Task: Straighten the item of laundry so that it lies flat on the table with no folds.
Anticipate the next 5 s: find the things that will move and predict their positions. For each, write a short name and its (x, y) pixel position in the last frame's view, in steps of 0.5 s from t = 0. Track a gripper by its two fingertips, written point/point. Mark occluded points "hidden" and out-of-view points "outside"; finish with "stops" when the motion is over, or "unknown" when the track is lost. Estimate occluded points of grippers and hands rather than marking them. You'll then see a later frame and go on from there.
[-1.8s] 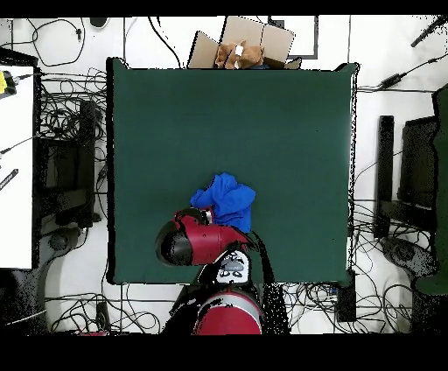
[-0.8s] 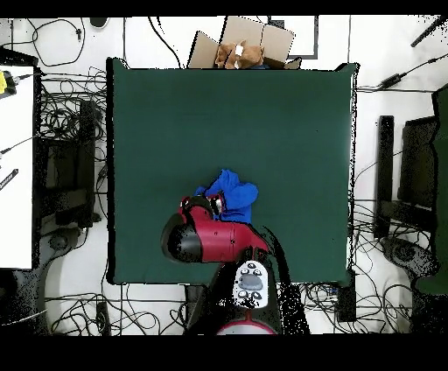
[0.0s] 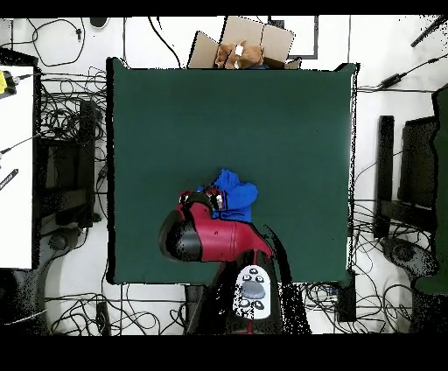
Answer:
blue cloth: (227, 201) (227, 201) (227, 201) (228, 201) (228, 201) (228, 201) (228, 199) (228, 196) (229, 193) (229, 190) (230, 177)
gripper: (211, 186)/(211, 186) (211, 184)/(211, 184) (206, 178)/(206, 178) (222, 182)/(222, 182) (231, 182)/(231, 182) (229, 183)/(229, 183) (231, 177)/(231, 177) (231, 176)/(231, 176) (232, 174)/(232, 174) (232, 171)/(232, 171) (235, 145)/(235, 145)

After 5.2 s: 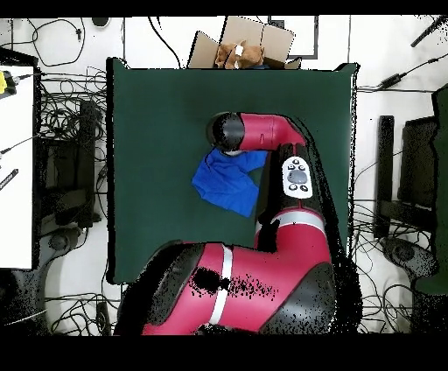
gripper: (237, 130)/(237, 130) (238, 91)/(238, 91) (237, 80)/(237, 80) (231, 102)/(231, 102) (225, 113)/(225, 113) (228, 126)/(228, 126) (248, 125)/(248, 125) (249, 130)/(249, 130) (236, 137)/(236, 137) (231, 137)/(231, 137) (244, 135)/(244, 135)

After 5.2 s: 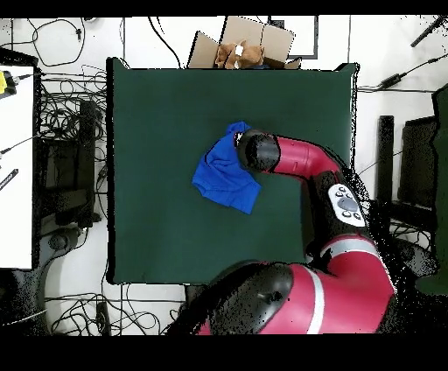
blue cloth: (231, 167) (231, 167) (231, 167) (232, 168) (237, 169) (242, 169) (247, 169) (256, 170) (265, 170) stops
gripper: (250, 137)/(250, 137) (251, 140)/(251, 140) (245, 140)/(245, 140) (243, 142)/(243, 142) (270, 154)/(270, 154) (277, 155)/(277, 155) (285, 160)/(285, 160) (316, 166)/(316, 166) (360, 146)/(360, 146) (374, 134)/(374, 134) (345, 126)/(345, 126)

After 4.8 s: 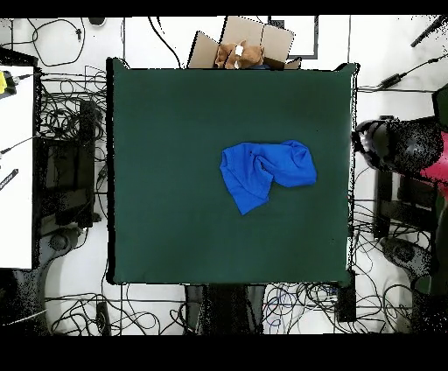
gripper: (368, 131)/(368, 131) (316, 124)/(316, 124) (260, 126)/(260, 126) (236, 141)/(236, 141) (234, 153)/(234, 153) (241, 166)/(241, 166) (243, 180)/(243, 180) (238, 182)/(238, 182) (232, 185)/(232, 185) (244, 186)/(244, 186) (249, 186)/(249, 186)

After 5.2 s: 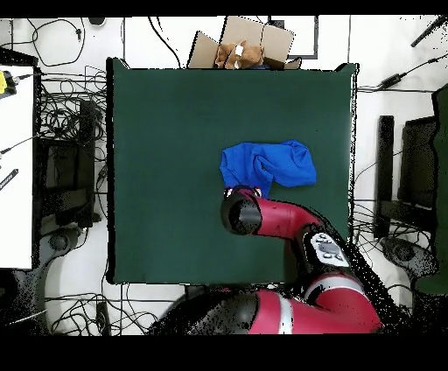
gripper: (244, 188)/(244, 188) (232, 188)/(232, 188) (239, 192)/(239, 192) (253, 194)/(253, 194) (253, 194)/(253, 194) (252, 193)/(252, 193) (251, 193)/(251, 193) (252, 193)/(252, 193) (253, 186)/(253, 186) (253, 174)/(254, 174) (246, 173)/(259, 172)

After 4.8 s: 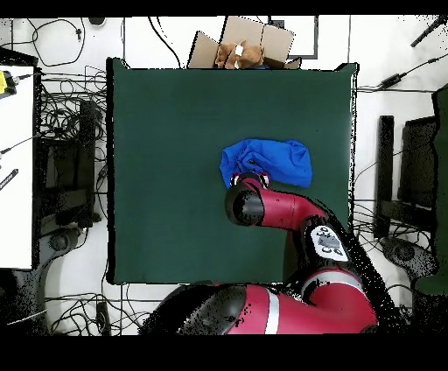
gripper: (246, 173)/(259, 172) (245, 172)/(258, 172) (250, 170)/(252, 169) (251, 169)/(251, 169) (251, 169)/(251, 169) (253, 156)/(253, 156) (242, 138)/(242, 138) (237, 118)/(237, 118) (247, 109)/(247, 109) (270, 132)/(270, 132) (259, 152)/(264, 152)

